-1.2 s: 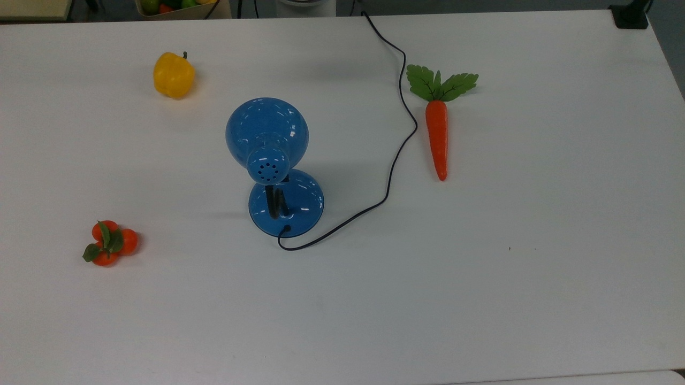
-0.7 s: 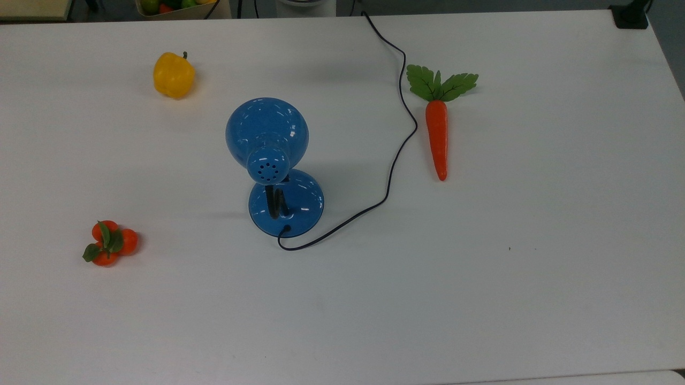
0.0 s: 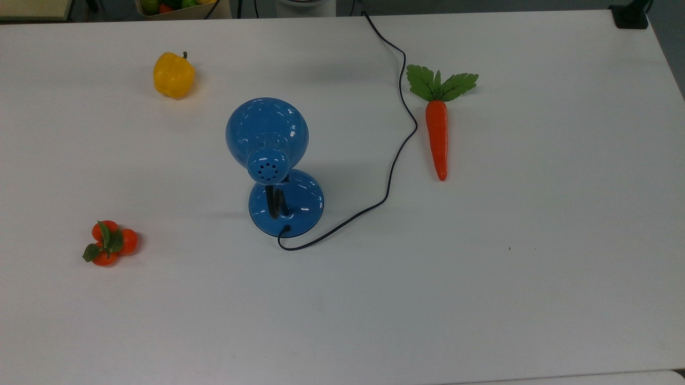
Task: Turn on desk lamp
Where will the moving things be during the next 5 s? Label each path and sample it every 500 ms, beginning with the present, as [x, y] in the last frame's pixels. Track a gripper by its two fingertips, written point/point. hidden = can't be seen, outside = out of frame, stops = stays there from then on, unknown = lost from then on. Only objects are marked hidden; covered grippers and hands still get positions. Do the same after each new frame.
black robot gripper: outside outside outside outside [260, 17]/[264, 17] [266, 67]/[272, 67] [273, 109]/[278, 109] [276, 145]/[281, 145] [277, 166]/[283, 166] [281, 173]/[287, 173] [284, 176]/[289, 176]

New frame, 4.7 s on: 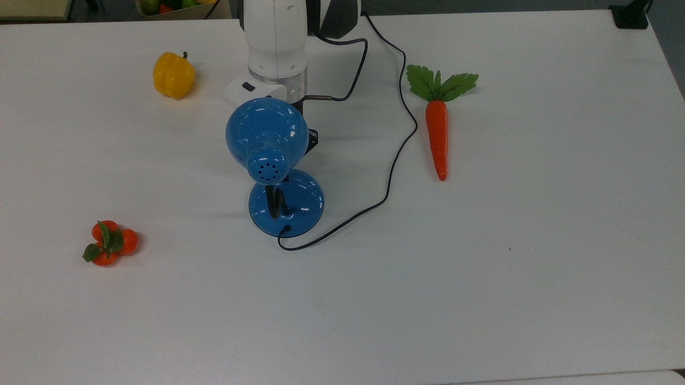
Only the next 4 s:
black robot gripper: [284, 174]/[289, 174] [284, 177]/[289, 177] [284, 181]/[289, 181] [285, 182]/[290, 182] [285, 185]/[290, 185] [280, 163]/[285, 163] [269, 94]/[274, 94] outside outside

